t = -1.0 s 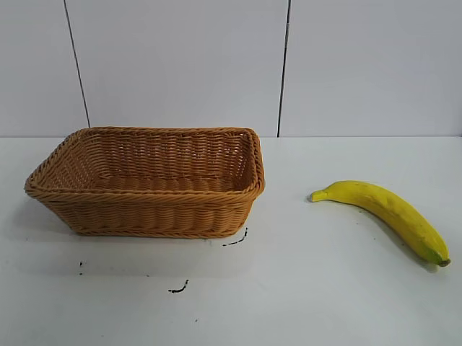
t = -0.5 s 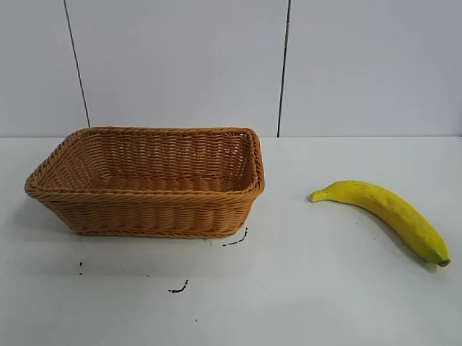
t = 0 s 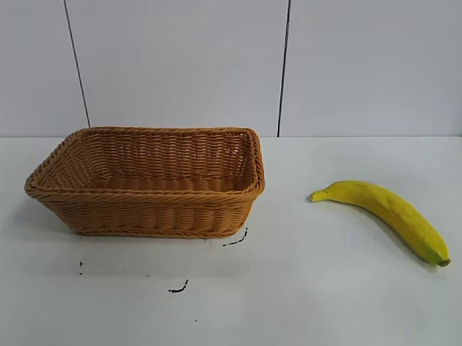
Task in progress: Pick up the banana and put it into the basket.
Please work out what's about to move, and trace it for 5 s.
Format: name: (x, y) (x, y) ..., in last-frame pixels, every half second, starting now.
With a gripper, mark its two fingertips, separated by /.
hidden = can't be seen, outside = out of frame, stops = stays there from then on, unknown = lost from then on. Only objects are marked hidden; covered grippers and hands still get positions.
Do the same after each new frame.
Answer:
yellow banana: (390, 212) (390, 212) (390, 212) (390, 212) (390, 212) (385, 214) (369, 135) (327, 45) (183, 63) (154, 129) (147, 150)
robot's right gripper: outside outside (386, 136)/(418, 123) (376, 183)/(408, 170) (369, 218)/(402, 208) (378, 214)/(394, 209) (384, 123)/(401, 119) (323, 47)/(338, 43) (178, 66)/(188, 56) (155, 138)/(163, 126) (146, 144)/(160, 124)

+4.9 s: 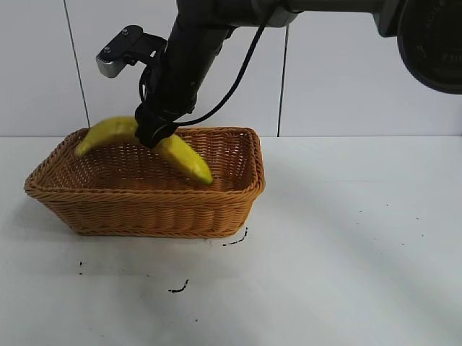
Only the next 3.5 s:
yellow banana: (147, 143) (148, 182) stops
robot's right gripper: (149, 141)/(159, 127) (138, 123)/(165, 104) (225, 81)/(260, 74) (364, 83)/(401, 78) (393, 66)/(433, 65) outside outside outside

